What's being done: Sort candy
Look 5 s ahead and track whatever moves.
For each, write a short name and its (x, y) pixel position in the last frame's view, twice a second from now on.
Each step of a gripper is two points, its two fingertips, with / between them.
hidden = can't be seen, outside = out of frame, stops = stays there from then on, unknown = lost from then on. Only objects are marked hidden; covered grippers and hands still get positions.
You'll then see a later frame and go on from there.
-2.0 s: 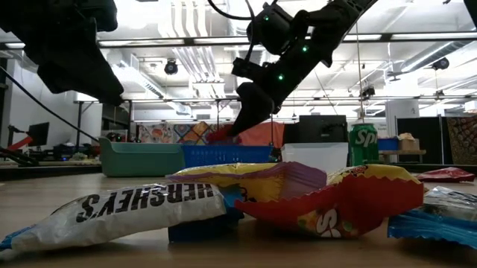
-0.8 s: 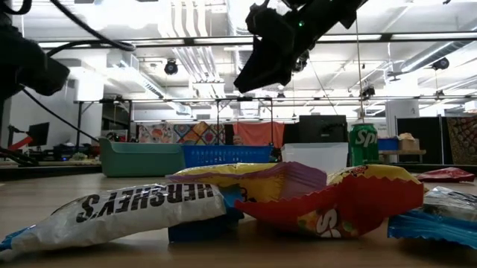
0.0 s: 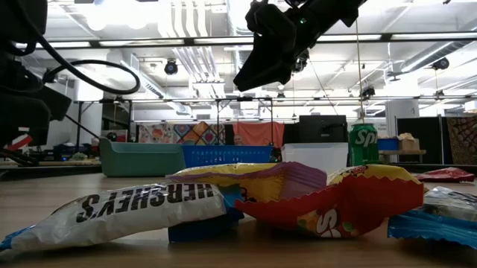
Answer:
yellow candy packet: hidden (13, 161) (79, 111) (128, 104) (134, 139) hidden hidden hidden hidden hidden hidden
robot's left gripper: outside outside (99, 91)/(99, 91) (146, 99)/(146, 99) (131, 141)/(133, 141) (133, 137)/(138, 138) (157, 82)/(158, 78) (167, 40)/(162, 31) (171, 40)/(167, 31) (175, 54)/(176, 44) (134, 72)/(134, 60)
robot's right gripper: (236, 82)/(239, 87) (240, 86)/(243, 92) (269, 74)/(270, 81) (307, 62)/(303, 72) (313, 70)/(308, 80) (316, 73)/(312, 83) (348, 97)/(349, 104) (365, 133)/(372, 133) (371, 176)/(377, 170) (366, 184)/(367, 183) (339, 138)/(339, 138)

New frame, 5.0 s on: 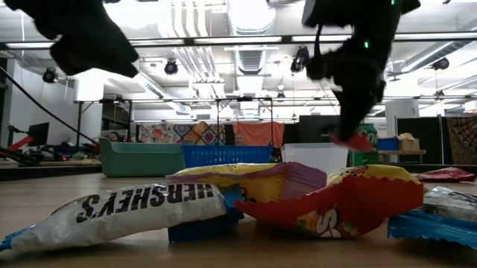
red Skittles packet: (353, 141) (308, 135) (264, 128) (237, 124) hidden hidden hidden hidden hidden hidden hidden
white and blue Hershey's bar: hidden hidden hidden hidden hidden hidden hidden hidden (7, 117) (63, 57) (132, 34)
robot's left gripper: (134, 72)/(134, 60) (115, 74)/(116, 59) (81, 80)/(81, 59) (12, 83)/(13, 57) outside outside outside outside outside (77, 40)/(77, 39) (145, 32)/(145, 31)
robot's right gripper: (339, 138)/(339, 138) (273, 95)/(273, 95) (242, 109)/(242, 109) (238, 125)/(239, 126) (237, 121)/(239, 122) (238, 121)/(240, 122) (251, 129)/(253, 131) (251, 129)/(253, 131) (250, 122)/(251, 124) (232, 86)/(233, 90) (190, 16)/(192, 27)

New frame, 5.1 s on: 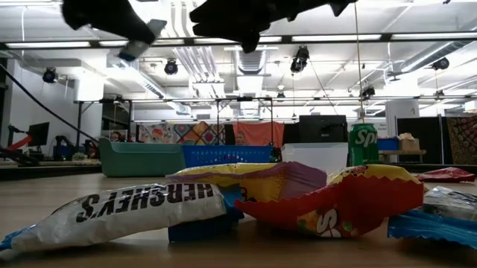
white and blue Hershey's bar: (142, 40) (180, 47) (209, 57) (217, 48) (220, 45) (278, 103) hidden hidden hidden hidden hidden
robot's left gripper: (150, 41)/(150, 41) (185, 47)/(185, 46) (216, 58)/(216, 57) (223, 46)/(223, 45) (224, 43)/(226, 42) (204, 63)/(210, 61) (199, 69)/(204, 67) (195, 79)/(197, 74) (225, 99)/(225, 96) (236, 156)/(237, 169) (229, 175)/(230, 184)
robot's right gripper: (194, 18)/(196, 29) (231, 34)/(234, 42) (219, 22)/(224, 31) (220, 26)/(224, 34) (223, 31)/(223, 32) (277, 93)/(278, 93) (304, 133)/(311, 130) (287, 90)/(295, 93) (310, 30)/(311, 49) (315, 44)/(314, 61) (315, 49)/(314, 65)

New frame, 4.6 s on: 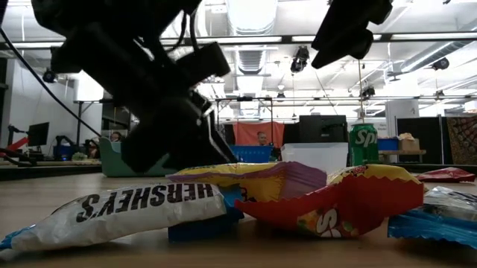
yellow candy packet: hidden hidden (232, 129) (191, 92) (146, 126) hidden hidden hidden hidden hidden hidden
red Skittles packet: (445, 175) (445, 175) (445, 175) (445, 175) (445, 175) (445, 175) (445, 175) (445, 175) (443, 175) (439, 175) (420, 166)
robot's left gripper: (235, 163)/(237, 177) (228, 177)/(229, 183) (224, 139)/(224, 139) (159, 85)/(159, 85) (129, 126)/(129, 126) (126, 132)/(128, 134) (165, 101)/(167, 100) (180, 52)/(179, 50) (188, 42)/(187, 39) stops
robot's right gripper: (315, 48)/(314, 65) (315, 49)/(314, 65) (314, 49)/(313, 64) (302, 49)/(303, 62) (290, 61)/(295, 68) (290, 60)/(295, 68) (333, 91)/(339, 97) (417, 128)/(425, 125) (433, 163)/(443, 157) (436, 183)/(444, 179) (426, 175)/(427, 174)

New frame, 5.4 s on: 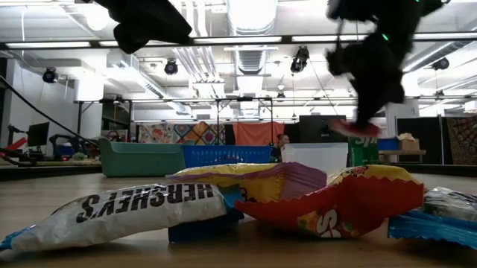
red Skittles packet: (355, 129) (265, 93) (238, 139) hidden hidden hidden hidden hidden hidden hidden hidden
robot's left gripper: (187, 39)/(188, 33) (174, 53)/(175, 44) (150, 34)/(151, 23) (152, 47)/(154, 37) (142, 72)/(141, 61) (161, 104)/(152, 89) (181, 112)/(173, 97) (193, 104)/(191, 96) (173, 88)/(169, 86) (145, 19)/(140, 10) (144, 20)/(140, 11)
robot's right gripper: (353, 127)/(354, 127) (266, 95)/(266, 95) (239, 134)/(241, 134) (240, 109)/(244, 113) (271, 59)/(271, 72) (323, 46)/(314, 65) (308, 103)/(296, 111) (304, 155)/(302, 154) (282, 167)/(291, 167) (315, 183)/(319, 177) (359, 132)/(359, 131)

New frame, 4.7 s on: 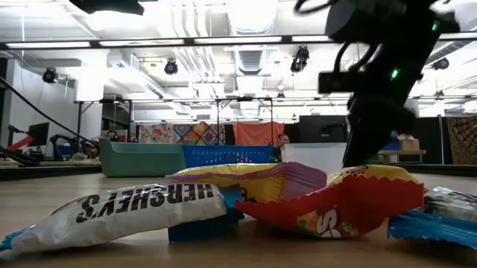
robot's left gripper: (142, 11)/outside (147, 33)/(143, 26) (158, 51)/(157, 48) (159, 51)/(158, 48) (159, 51)/(158, 48) (160, 49)/(161, 44) (160, 49)/(161, 43) (158, 52)/(159, 43) (166, 78)/(161, 68) (194, 130)/(173, 136) (206, 146)/(174, 162)
robot's right gripper: (345, 170)/(345, 163) (355, 130)/(361, 133) (345, 184)/(354, 183) (347, 190)/(350, 189) (338, 157)/(340, 157) (302, 105)/(304, 106) (311, 130)/(315, 130) (302, 120)/(312, 124) (303, 81)/(307, 94) (352, 65)/(344, 82) (367, 55)/(356, 75)

